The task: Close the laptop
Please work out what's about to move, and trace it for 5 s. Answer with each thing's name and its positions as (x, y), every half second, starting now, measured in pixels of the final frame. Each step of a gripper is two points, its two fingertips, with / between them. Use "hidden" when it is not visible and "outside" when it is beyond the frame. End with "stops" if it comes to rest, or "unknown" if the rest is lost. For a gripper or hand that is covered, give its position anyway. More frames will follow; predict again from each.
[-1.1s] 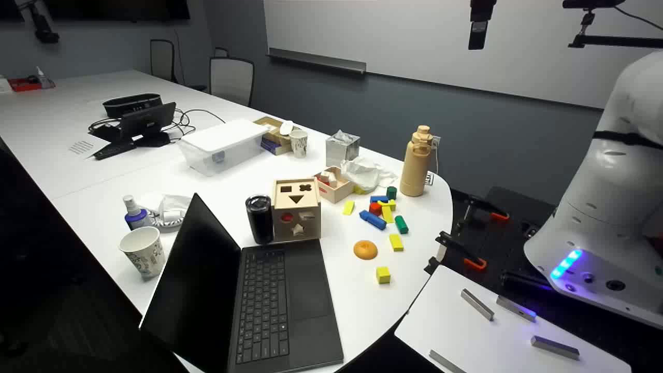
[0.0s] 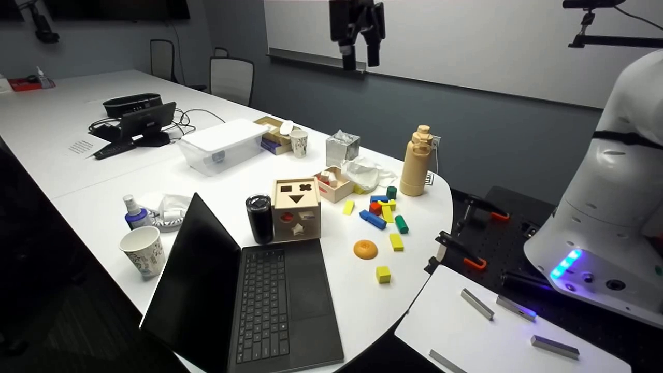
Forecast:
laptop: (242, 293) (242, 293) (242, 293) (242, 293) (243, 293) (245, 293) (247, 293) (250, 293) (256, 293) (261, 293) (263, 293)
gripper: (371, 67)/(350, 70) (299, 106)/(269, 118) (245, 156)/(209, 172) (217, 194)/(179, 213) (206, 209)/(166, 228) (217, 212)/(180, 233) (224, 208)/(186, 227) (234, 205)/(196, 222) (246, 206)/(208, 221) (254, 208)/(216, 222) (256, 210)/(219, 222)

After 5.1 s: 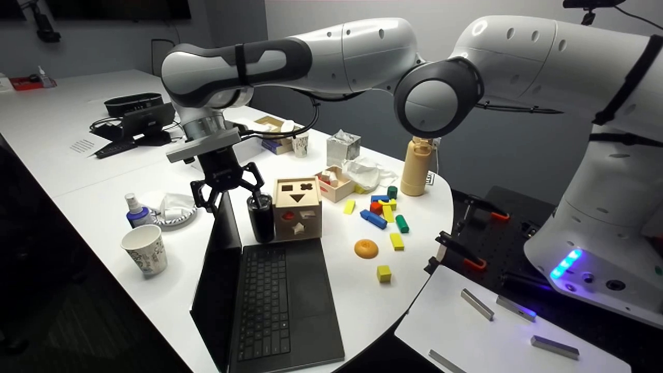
laptop: (263, 293) (275, 293) (280, 293) (281, 294) (282, 295) (283, 297) (284, 300) (285, 305) stops
gripper: (257, 209)/(220, 222) (275, 202)/(241, 219) (278, 204)/(244, 221) (283, 214)/(250, 232) (284, 215)/(251, 232) (298, 211)/(268, 232) (309, 222)/(282, 245) (320, 248)/(295, 271) (326, 267)/(301, 287) (311, 239)/(283, 253) (290, 193)/(258, 201)

